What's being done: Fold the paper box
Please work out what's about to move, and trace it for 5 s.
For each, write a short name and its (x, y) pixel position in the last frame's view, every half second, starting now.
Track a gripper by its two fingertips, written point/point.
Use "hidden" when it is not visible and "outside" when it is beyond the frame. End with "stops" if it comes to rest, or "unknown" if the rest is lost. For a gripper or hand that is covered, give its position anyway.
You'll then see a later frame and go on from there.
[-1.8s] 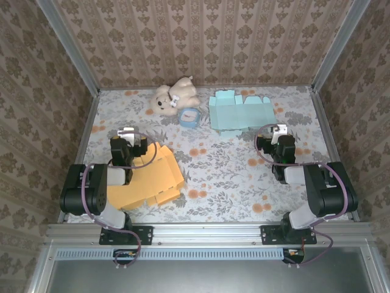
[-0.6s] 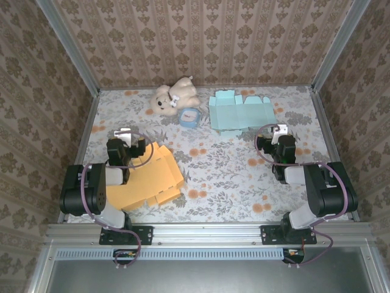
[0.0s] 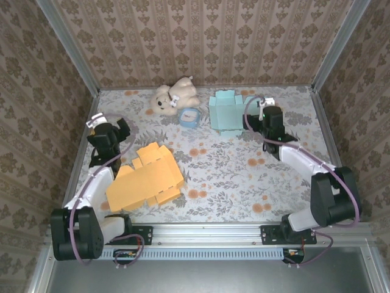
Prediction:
light blue paper box: (240, 114) (240, 114) (243, 115) (246, 116) (248, 119) (251, 132) (251, 135) (251, 135) (251, 135) (247, 145) (228, 139)
robot's left gripper: (97, 132)/(118, 122) (142, 135)/(163, 128) (161, 134)/(182, 130) (159, 135)/(180, 131) (161, 136)/(183, 132) (173, 144)/(194, 142) (195, 139)/(214, 132) (209, 141)/(222, 134) (211, 139)/(219, 136) (215, 136)/(215, 135) (199, 125)/(199, 125)
robot's right gripper: (249, 116)/(271, 114) (239, 112)/(258, 115) (239, 111)/(257, 119) (242, 116)/(258, 125) (249, 124)/(263, 137) (234, 139)/(249, 151) (265, 153)/(284, 163) (264, 167)/(285, 174) (262, 168)/(283, 174) (261, 169)/(282, 174) (246, 146)/(266, 145)

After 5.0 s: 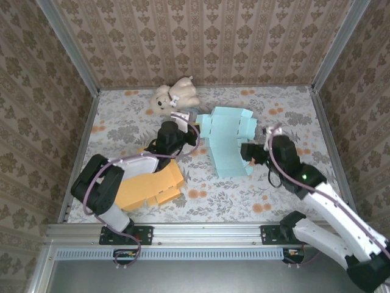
light blue paper box: (228, 139) (226, 144) (224, 150) (223, 154) (225, 155) (226, 156) stops
robot's left gripper: (198, 125)/(199, 125) (192, 132)/(192, 132) (192, 133)/(193, 133) (195, 134)/(195, 134) (196, 135)/(196, 135) (197, 136)/(197, 136) (198, 136)/(198, 136) (198, 136)/(198, 136) (192, 132)/(196, 135) (212, 140)/(214, 142) (204, 130)/(204, 130)
robot's right gripper: (245, 145)/(266, 144) (228, 122)/(235, 109) (247, 132)/(249, 120) (244, 133)/(246, 124) (244, 132)/(245, 127) (243, 133)/(244, 128) (244, 133)/(244, 128) (246, 132)/(247, 130) (249, 131)/(249, 131) (251, 131)/(251, 131) (250, 134)/(250, 134)

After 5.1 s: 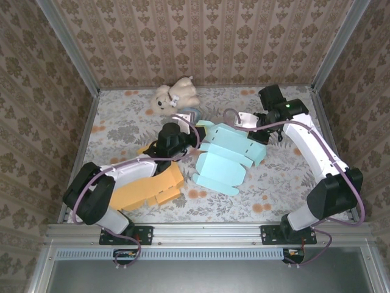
robot's left gripper: (205, 128)/(205, 128) (214, 130)/(215, 130) (211, 128)/(212, 128) (199, 134)/(200, 134) (201, 140)/(202, 140) (210, 143)/(211, 143) (194, 144)/(196, 144) (185, 141)/(186, 142) (187, 143)/(189, 143) (193, 144)/(196, 145) (197, 144)/(201, 146)
robot's right gripper: (249, 136)/(249, 135) (245, 136)/(245, 136) (243, 135)/(243, 135) (244, 136)/(244, 135) (245, 134)/(245, 134) (245, 135)/(245, 135) (247, 137)/(247, 137) (241, 130)/(241, 130) (238, 132)/(238, 131) (239, 133)/(239, 133) (236, 130)/(236, 130)

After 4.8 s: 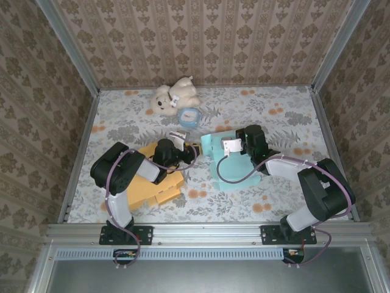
light blue paper box: (233, 158) (232, 156) (230, 155) (229, 153) (229, 153) (229, 153) (228, 152) (227, 151) (224, 149) stops
robot's left gripper: (196, 145)/(200, 147) (197, 145)/(201, 147) (198, 143)/(202, 145) (200, 142)/(204, 144) (204, 143)/(207, 144) (208, 141)/(210, 142) (210, 139)/(212, 140) (208, 138)/(211, 139) (210, 136)/(211, 137) (209, 133)/(211, 134) (209, 133)/(209, 133)

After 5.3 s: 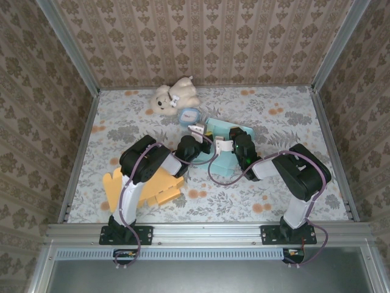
orange flat paper box: (144, 179) (144, 179) (136, 182) (130, 184) stops
robot's left gripper: (210, 133)/(211, 134) (212, 138)/(212, 138) (196, 136)/(199, 137) (203, 129)/(206, 131) (210, 126)/(212, 127) (210, 127)/(213, 128) (208, 137)/(211, 139) (210, 129)/(212, 130) (212, 130)/(213, 130) (213, 130)/(214, 130) (193, 130)/(196, 131)

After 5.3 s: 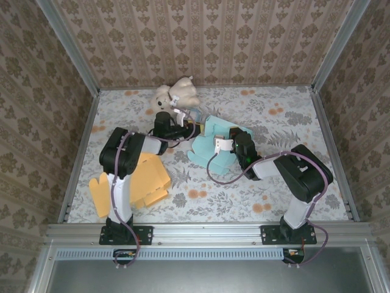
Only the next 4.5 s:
light blue paper box: (219, 145) (219, 144) (218, 144) (217, 146) (216, 146) (215, 147) (214, 149) (213, 149) (213, 150) (211, 152)
robot's left gripper: (200, 125)/(203, 127) (208, 124)/(211, 126) (210, 124)/(211, 124) (205, 127)/(208, 128) (204, 131)/(207, 133) (203, 133)/(203, 134) (200, 134)/(205, 135) (202, 130)/(203, 130) (203, 131)/(203, 132) (199, 135)/(199, 135)
robot's right gripper: (232, 130)/(232, 130) (232, 129)/(232, 129) (233, 130)/(233, 130) (230, 131)/(230, 131) (229, 132)/(229, 131) (227, 133)/(227, 133) (226, 134)/(226, 134) (226, 134)/(226, 134) (225, 137)/(226, 134) (224, 140)/(229, 131)

